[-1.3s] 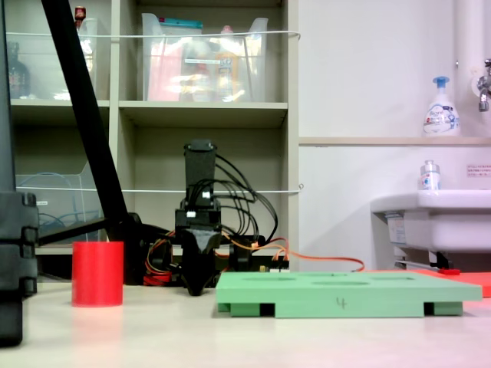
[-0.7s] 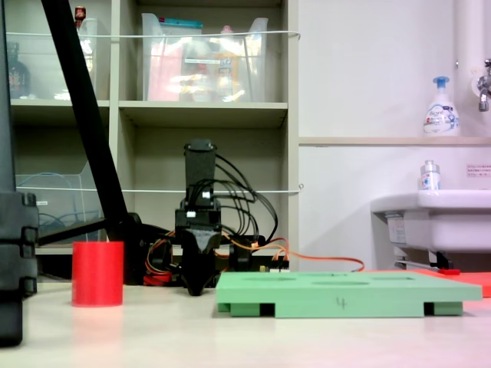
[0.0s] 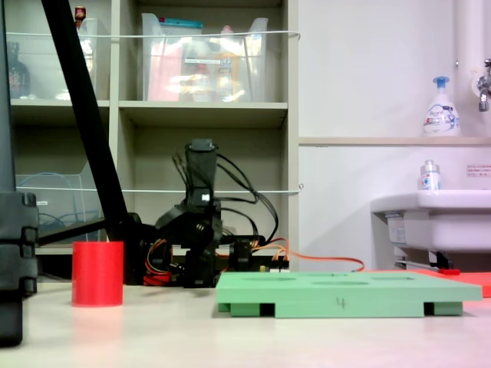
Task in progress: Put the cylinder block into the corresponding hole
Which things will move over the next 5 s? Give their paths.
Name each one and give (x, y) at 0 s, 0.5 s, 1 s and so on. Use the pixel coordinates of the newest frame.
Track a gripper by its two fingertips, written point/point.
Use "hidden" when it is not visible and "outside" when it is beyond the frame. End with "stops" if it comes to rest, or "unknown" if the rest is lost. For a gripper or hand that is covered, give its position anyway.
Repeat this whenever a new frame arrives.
red cylinder block: (97, 274) (97, 274) (97, 274) (97, 274) (97, 274) (96, 274) (122, 265) (187, 242) (252, 218) (307, 215) (338, 238)
gripper: (184, 309)/(205, 271) (160, 292)/(194, 252) (150, 288)/(193, 231) (145, 319)/(183, 267) (127, 327)/(167, 268) (105, 336)/(142, 280) (99, 328)/(129, 284) (113, 289)/(147, 243) (214, 250)/(251, 204) (303, 260)/(339, 214) (327, 295)/(365, 248)

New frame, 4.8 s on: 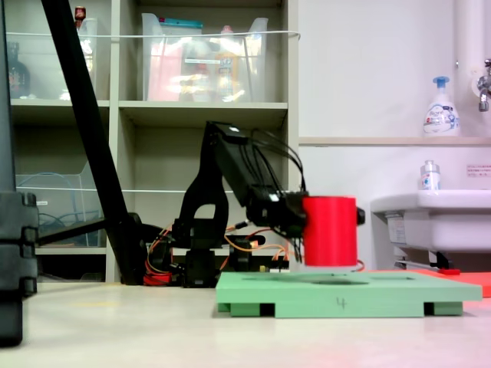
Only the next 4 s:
red cylinder block: (330, 232) (351, 248) (347, 257) (343, 266) (342, 274) (341, 278) stops
gripper: (317, 285)/(354, 238) (336, 305)/(374, 258) (319, 304)/(358, 257) (326, 315)/(365, 268) (317, 338)/(365, 281) (265, 257)/(307, 208) (205, 299)/(204, 266) (201, 330)/(197, 307) (201, 330)/(197, 309)

